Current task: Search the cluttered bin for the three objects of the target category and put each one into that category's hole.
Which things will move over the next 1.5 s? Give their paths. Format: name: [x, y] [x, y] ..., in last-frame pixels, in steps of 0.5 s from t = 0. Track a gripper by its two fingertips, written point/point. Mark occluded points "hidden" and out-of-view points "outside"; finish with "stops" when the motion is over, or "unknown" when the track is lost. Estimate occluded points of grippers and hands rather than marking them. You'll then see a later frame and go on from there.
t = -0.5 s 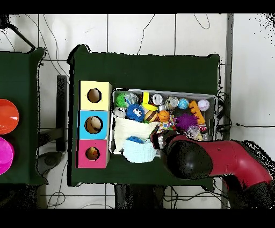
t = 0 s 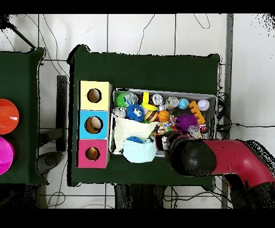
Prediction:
polka-dot cloth: [166, 131] [168, 130] [171, 132] [172, 132]
gripper: [164, 135]/[174, 133] [180, 131]/[189, 130] [184, 130]/[193, 130] [185, 128]/[193, 128]

